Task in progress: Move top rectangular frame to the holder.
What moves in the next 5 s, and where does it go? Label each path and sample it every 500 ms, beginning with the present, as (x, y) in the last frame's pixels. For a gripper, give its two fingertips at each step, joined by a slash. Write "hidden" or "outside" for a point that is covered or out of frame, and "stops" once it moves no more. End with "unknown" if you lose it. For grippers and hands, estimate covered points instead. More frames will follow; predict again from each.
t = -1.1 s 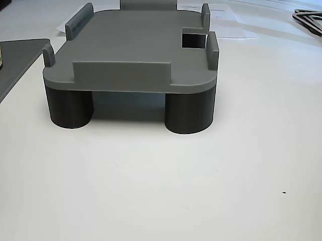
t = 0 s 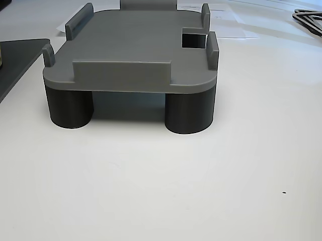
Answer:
tan and black rectangular frame: (1, 56) (1, 56) (1, 56) (1, 56) (1, 56) (1, 56) (1, 55) hidden hidden hidden (128, 3)

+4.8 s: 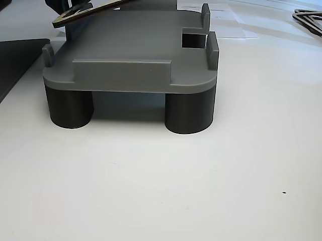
tan and black rectangular frame: (126, 1) (131, 7) (135, 13) (139, 18) (136, 22) (134, 24) (134, 26) (135, 32) (136, 37) stops
black robot gripper: (64, 15)/(77, 12) (63, 23)/(77, 19) (63, 30)/(76, 27) (62, 37)/(75, 34) (60, 40)/(74, 37) (47, 39)/(72, 39) (30, 36)/(70, 41) outside outside outside outside

